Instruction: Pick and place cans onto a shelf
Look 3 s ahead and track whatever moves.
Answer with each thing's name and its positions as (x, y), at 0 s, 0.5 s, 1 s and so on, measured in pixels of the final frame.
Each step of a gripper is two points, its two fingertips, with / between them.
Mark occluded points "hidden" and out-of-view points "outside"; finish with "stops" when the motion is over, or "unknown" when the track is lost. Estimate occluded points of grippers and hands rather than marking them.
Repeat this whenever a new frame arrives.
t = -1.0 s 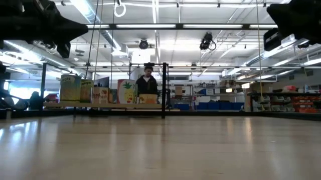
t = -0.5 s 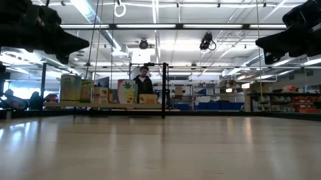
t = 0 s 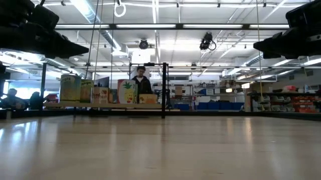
robot's left gripper: (89, 52)/(88, 52) (88, 51)/(87, 51) (83, 50)/(82, 50) stops

